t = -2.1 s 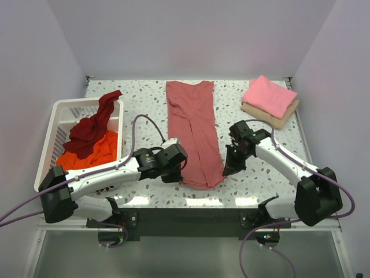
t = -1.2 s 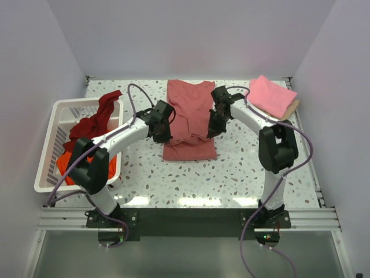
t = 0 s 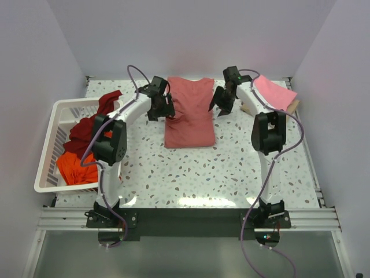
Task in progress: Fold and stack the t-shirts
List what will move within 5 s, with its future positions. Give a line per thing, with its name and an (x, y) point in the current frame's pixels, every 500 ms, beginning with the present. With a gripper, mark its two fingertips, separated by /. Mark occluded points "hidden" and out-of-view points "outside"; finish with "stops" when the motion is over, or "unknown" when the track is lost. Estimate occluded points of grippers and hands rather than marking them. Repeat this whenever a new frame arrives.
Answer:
dusty red t-shirt: (190, 114) (190, 114) (190, 114) (190, 114) (190, 114) (190, 116) (192, 127) (193, 140) (195, 142) (196, 142) (195, 139)
robot's left gripper: (159, 120)/(173, 116) (155, 137)/(170, 132) (156, 144)/(171, 140) (160, 148)/(171, 145) (168, 145)/(168, 145) (169, 142)/(169, 142) (169, 153)/(169, 153) (168, 167)/(168, 167) (170, 161)/(170, 161) (167, 147)/(167, 147) (168, 132)/(168, 132)
robot's right gripper: (209, 110)/(218, 115) (213, 128)/(222, 133) (210, 137)/(219, 142) (210, 143)/(217, 146) (213, 145)/(213, 145) (216, 143)/(216, 143) (224, 150)/(224, 150) (230, 161)/(230, 161) (231, 153)/(231, 153) (222, 132)/(222, 132) (218, 120)/(218, 120)

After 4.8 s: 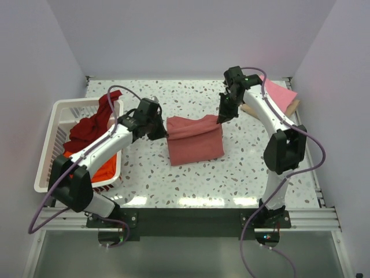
dusty red t-shirt: (195, 140) (195, 137) (194, 134) (194, 134) (194, 134) (195, 135) (197, 138) (199, 138) (207, 123) (223, 97) (246, 88)
robot's left gripper: (167, 135)/(167, 135) (163, 117)/(176, 112) (158, 121)/(175, 115) (157, 134)/(173, 129) (161, 138)/(177, 133) (166, 137)/(177, 133) (176, 139)/(183, 137) (181, 139)/(188, 137) (173, 135)/(187, 130) (157, 151)/(172, 146) (149, 163)/(165, 158)
robot's right gripper: (219, 123)/(219, 123) (212, 106)/(225, 111) (217, 111)/(233, 116) (215, 123)/(230, 129) (217, 124)/(230, 129) (214, 128)/(227, 134) (206, 131)/(217, 136) (205, 138)/(208, 139) (215, 123)/(216, 123) (230, 89)/(231, 89) (256, 80)/(257, 80)

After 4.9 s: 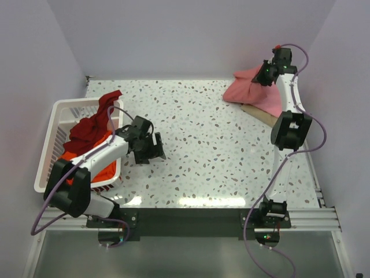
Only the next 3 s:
dusty red t-shirt: (245, 88) (256, 84) (264, 83) (267, 89) stops
robot's left gripper: (150, 163)/(165, 157) (148, 164)/(163, 159) (146, 169)/(162, 163) (146, 169)/(162, 163) (146, 162)/(163, 156) (149, 155)/(166, 151) (144, 146)/(162, 141)
robot's right gripper: (253, 80)/(254, 80) (264, 77)/(265, 77) (280, 74)/(280, 74) (272, 71)/(285, 83) (285, 72)/(301, 84) (238, 111)/(256, 116) (232, 139)/(252, 142)

